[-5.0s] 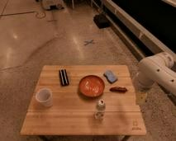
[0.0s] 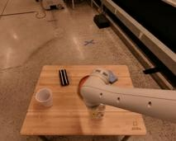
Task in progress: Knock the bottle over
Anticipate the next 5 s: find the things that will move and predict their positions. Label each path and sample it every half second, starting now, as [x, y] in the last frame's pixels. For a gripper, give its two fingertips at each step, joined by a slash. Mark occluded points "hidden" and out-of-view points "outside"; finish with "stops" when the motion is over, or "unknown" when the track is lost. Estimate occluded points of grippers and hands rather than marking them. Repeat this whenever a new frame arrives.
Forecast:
robot's right gripper: [89, 118]/[82, 95] [80, 121]/[74, 98] [76, 120]/[69, 98] [75, 119]/[68, 97] [74, 118]/[67, 96] [76, 118]/[69, 95] [81, 118]/[74, 95] [81, 117]/[74, 95] [86, 119]/[79, 97] [80, 121]/[73, 98] [79, 120]/[71, 98]

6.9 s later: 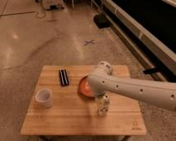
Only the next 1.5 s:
clear plastic bottle with white cap: [105, 106] [106, 102] [109, 102] [111, 101]
robot's right gripper: [97, 107]/[90, 88] [97, 102]/[91, 84] [98, 99]/[92, 81] [105, 95]/[98, 77]

